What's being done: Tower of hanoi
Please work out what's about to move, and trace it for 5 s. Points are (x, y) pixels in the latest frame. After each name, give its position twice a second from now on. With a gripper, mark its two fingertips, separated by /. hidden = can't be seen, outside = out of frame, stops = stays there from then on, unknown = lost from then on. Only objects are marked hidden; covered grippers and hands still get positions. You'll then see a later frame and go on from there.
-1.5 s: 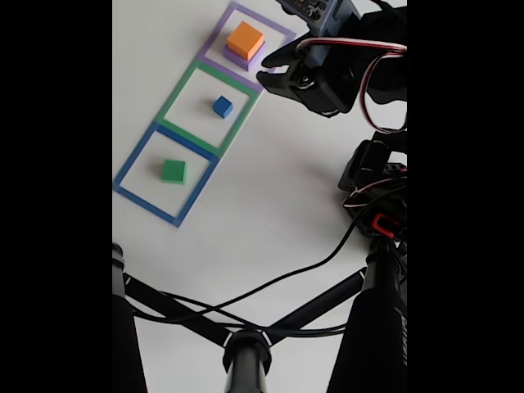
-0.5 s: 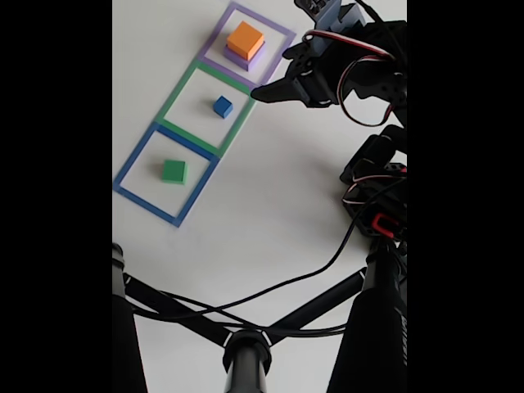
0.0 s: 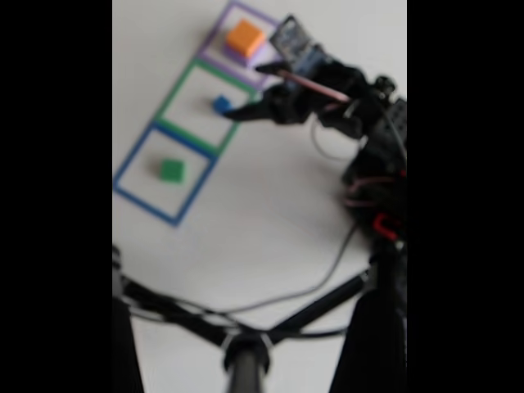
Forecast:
small blue cube: (223, 107) (223, 107) (223, 107) (223, 107) (223, 107) (223, 107) (223, 107) (223, 107) (223, 107) (223, 103) (216, 92)
black robot gripper: (256, 68)/(224, 114) (250, 73)/(219, 118) (243, 78)/(214, 123) (235, 80)/(208, 124) (231, 83)/(205, 124) (231, 88)/(206, 126) (228, 92)/(207, 126) (229, 97)/(212, 124) (228, 98)/(214, 120) (227, 96)/(216, 111) (222, 85)/(209, 100)

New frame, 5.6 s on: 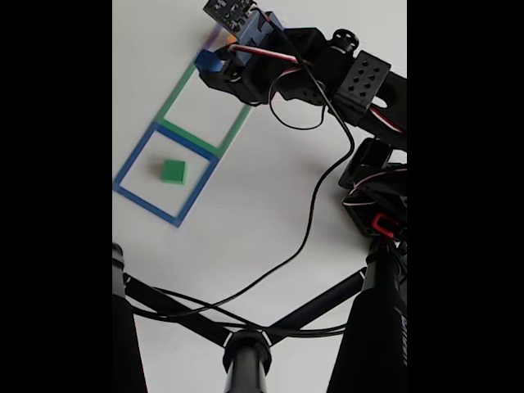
small blue cube: (208, 62) (228, 77) (209, 113) (195, 136) (185, 154) (178, 162) (174, 167) stops
black robot gripper: (215, 53)/(201, 74) (235, 64)/(220, 92) (213, 98)/(203, 128) (197, 124)/(190, 149) (186, 144)/(180, 165) (177, 152)/(173, 172) (172, 157)/(168, 177) (171, 159)/(168, 180) (171, 161)/(169, 182) (172, 160)/(168, 194) (165, 134)/(158, 170)

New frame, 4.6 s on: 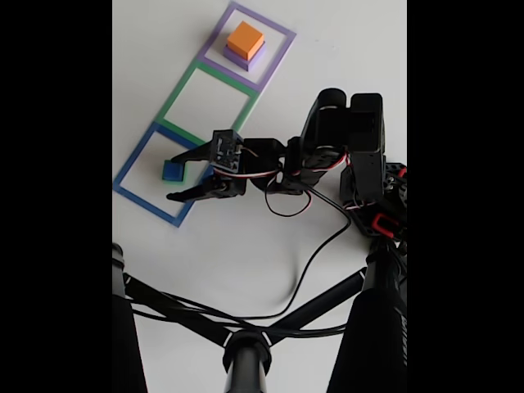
black robot gripper: (172, 160)/(168, 196) (164, 127)/(156, 164) (195, 88)/(189, 106) (268, 32)/(259, 43) (312, 8)/(292, 22) (312, 0)/(267, 43) (292, 20)/(247, 49) (286, 25)/(244, 54) (280, 29)/(240, 58) (274, 26)/(234, 54) (268, 27)/(229, 55)

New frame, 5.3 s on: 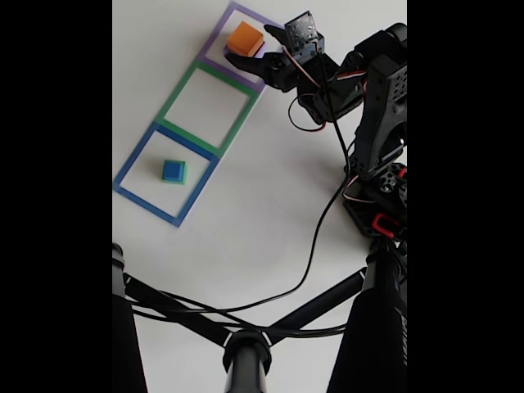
orange cube: (245, 40) (245, 40) (245, 40) (244, 38) (239, 23) (234, 0) (246, 25) (242, 54) (219, 83) (211, 100) (217, 100)
black robot gripper: (265, 27)/(226, 56) (263, 29)/(226, 56) (261, 32)/(232, 52) (259, 32)/(232, 50) (253, 20)/(227, 34) (248, 0)/(222, 8) (261, 13)/(235, 40) (257, 36)/(233, 72) (232, 69)/(211, 99) (222, 87)/(203, 115) (228, 89)/(209, 115)

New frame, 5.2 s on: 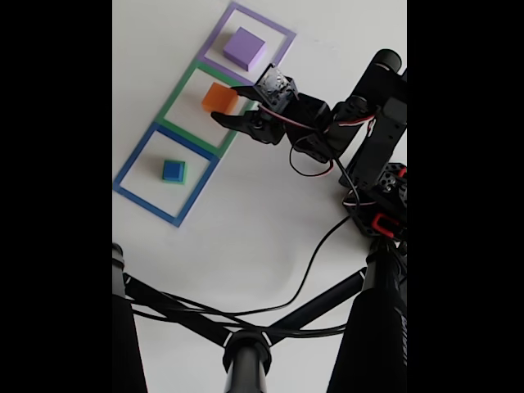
black robot gripper: (232, 88)/(212, 115) (228, 88)/(207, 113) (228, 90)/(209, 115) (227, 81)/(205, 112) (228, 74)/(209, 102) (234, 70)/(228, 81) (266, 96)/(264, 108) (273, 115)/(269, 137) (227, 125)/(219, 181) (208, 126)/(199, 182) (202, 124)/(193, 180)

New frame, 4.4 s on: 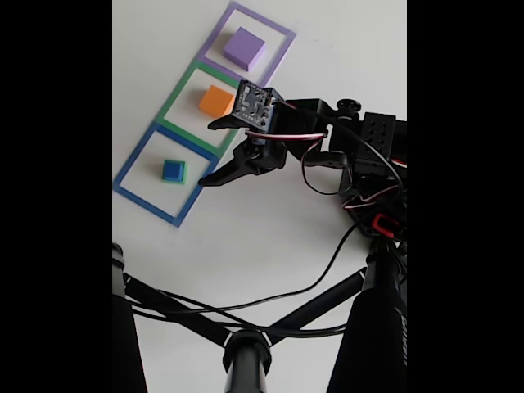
black robot gripper: (209, 126)/(200, 183) (203, 124)/(194, 181) (196, 126)/(188, 183) (188, 141)/(183, 197) (183, 145)/(179, 199) (178, 149)/(175, 202) (173, 152)/(170, 206) (170, 156)/(168, 209) (170, 159)/(167, 208) (168, 160)/(164, 200) (166, 161)/(163, 189)

